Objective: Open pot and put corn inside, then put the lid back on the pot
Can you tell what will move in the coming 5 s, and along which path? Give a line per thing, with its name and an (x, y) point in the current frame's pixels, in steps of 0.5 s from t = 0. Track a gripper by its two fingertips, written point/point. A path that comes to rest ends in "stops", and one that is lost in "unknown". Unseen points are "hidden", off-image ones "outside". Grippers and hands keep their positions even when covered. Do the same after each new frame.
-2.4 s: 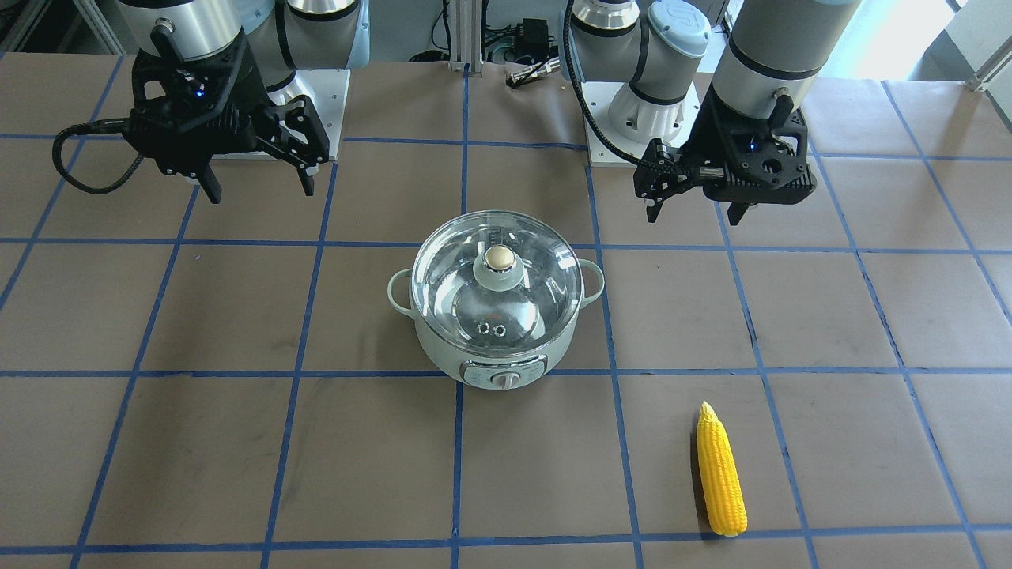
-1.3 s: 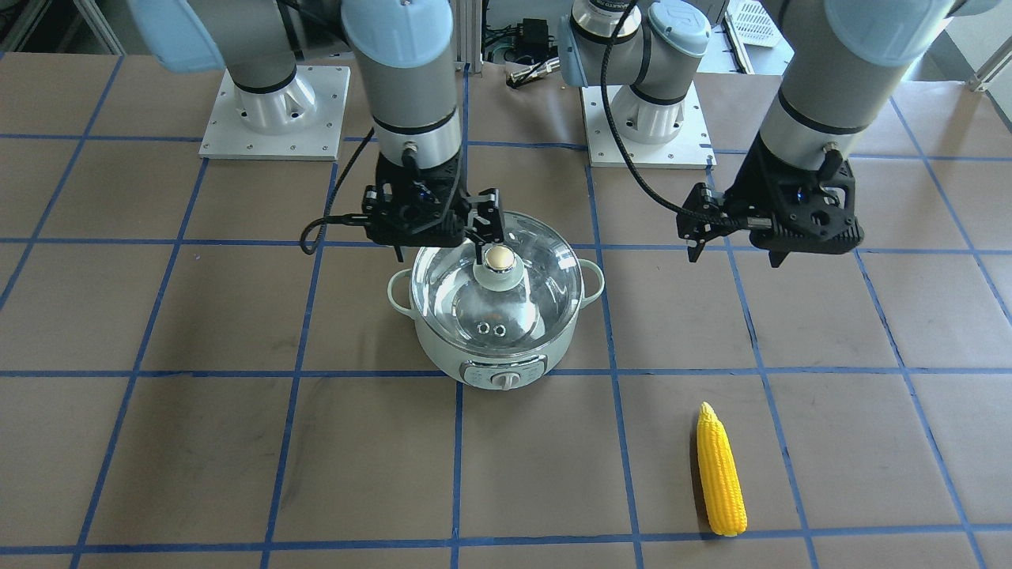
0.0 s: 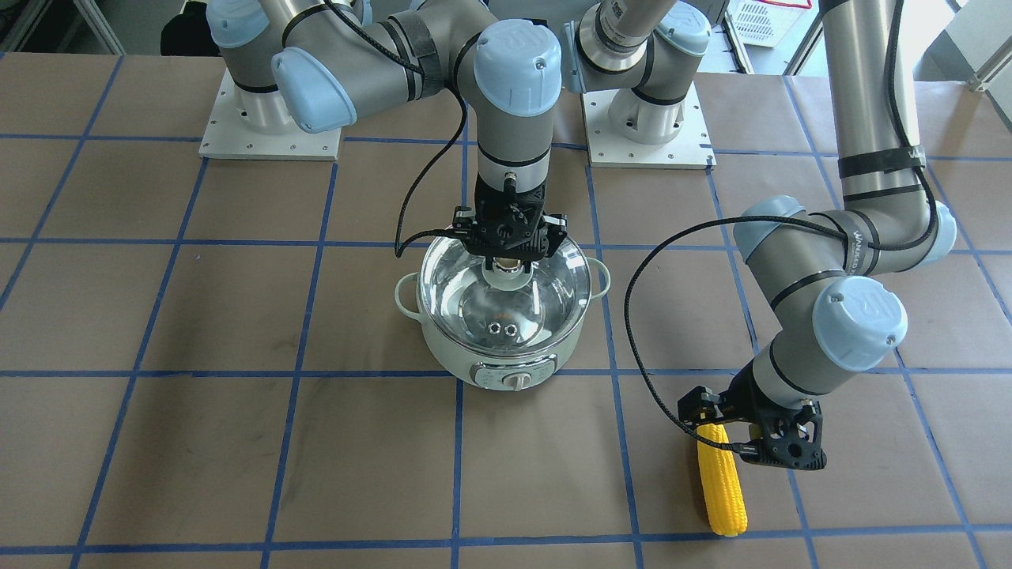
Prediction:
glass pot lid: (504, 284) (457, 282) (392, 281) (311, 280) (230, 280) (218, 280) (218, 280) (218, 280) (219, 280) (220, 280) (232, 279)
yellow corn cob: (721, 471) (721, 471) (720, 454) (719, 423) (718, 392) (646, 348) (562, 302) (512, 277) (509, 287) (507, 298) (507, 302)
robot's left gripper: (749, 434)/(689, 428) (736, 445)/(679, 439) (718, 458)/(687, 455) (733, 451)/(706, 449) (720, 386)/(699, 387) (591, 315)/(568, 316) (516, 271)/(495, 270) (521, 266)/(502, 265) (517, 283)/(499, 282) (528, 283)/(488, 281) (551, 255)/(489, 253)
robot's right gripper: (523, 274)/(489, 270) (501, 268)/(463, 266) (335, 255)/(291, 254) (233, 259)/(187, 259) (227, 259)/(181, 259) (228, 259)/(182, 259) (228, 259)/(182, 260) (228, 259)/(182, 259) (228, 259)/(183, 260) (229, 259)/(183, 260) (237, 259)/(192, 260)

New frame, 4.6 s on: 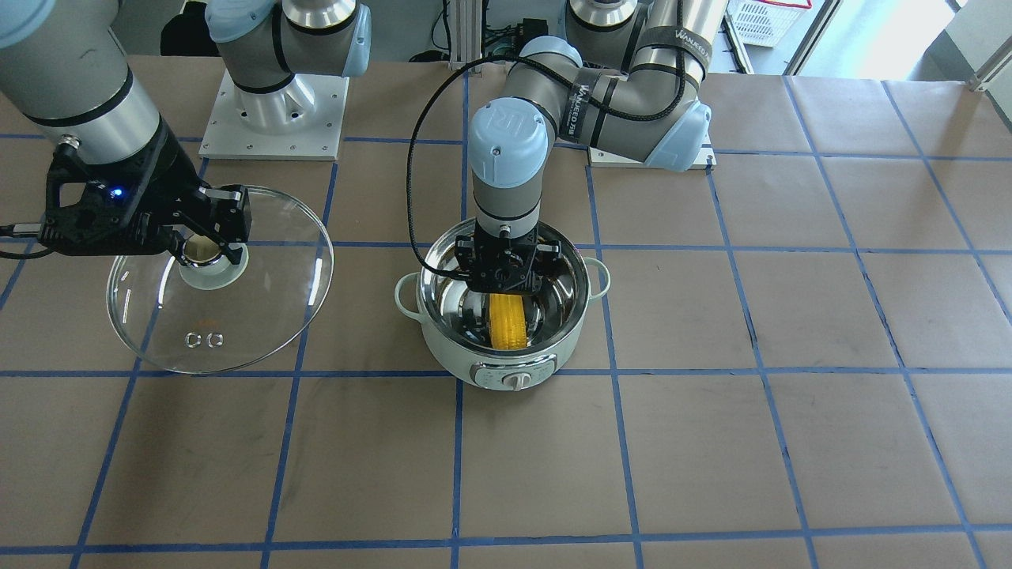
glass pot lid: (220, 280) (238, 278) (323, 277) (409, 278) (464, 278) (513, 278) (515, 280) (512, 282) (508, 284) (502, 285) (498, 286)
robot's left gripper: (535, 278)/(483, 276) (564, 249)/(498, 248) (647, 252)/(569, 257) (773, 276)/(697, 288) (789, 277)/(714, 290) (755, 275)/(677, 284) (741, 270)/(662, 277) stops
robot's right gripper: (230, 259)/(185, 260) (245, 259)/(201, 259) (349, 258)/(307, 256) (468, 260)/(429, 257) (533, 259)/(497, 257) (535, 263)/(501, 263) (531, 265)/(497, 265) (527, 269)/(493, 269) (525, 272)/(490, 272) (519, 278)/(484, 278) (518, 279)/(479, 279)

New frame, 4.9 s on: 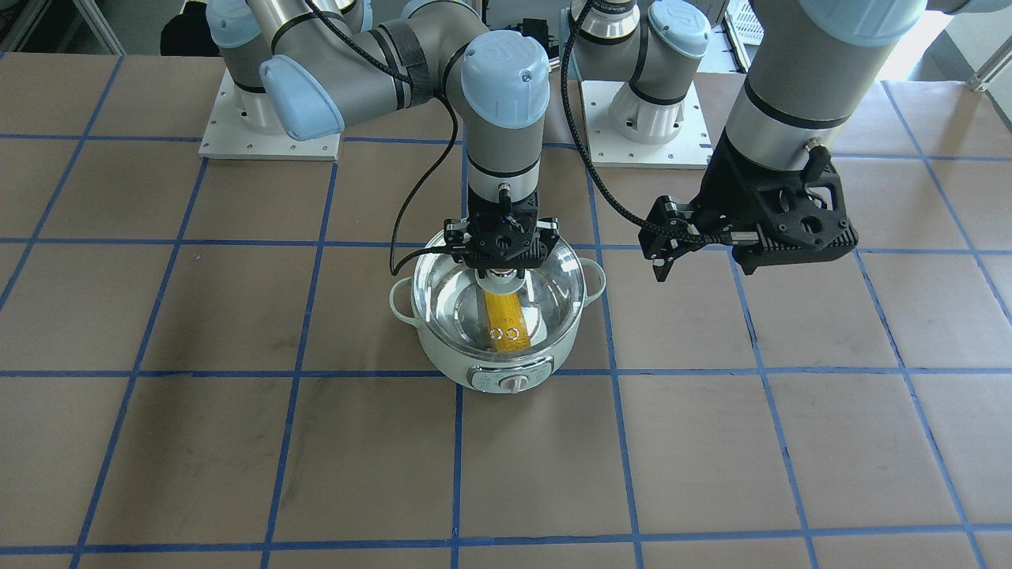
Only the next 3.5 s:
robot's right gripper: (517, 280)/(480, 280) (523, 278)/(468, 278) (440, 270)/(365, 272) (291, 225)/(202, 230) (262, 219)/(170, 225) stops

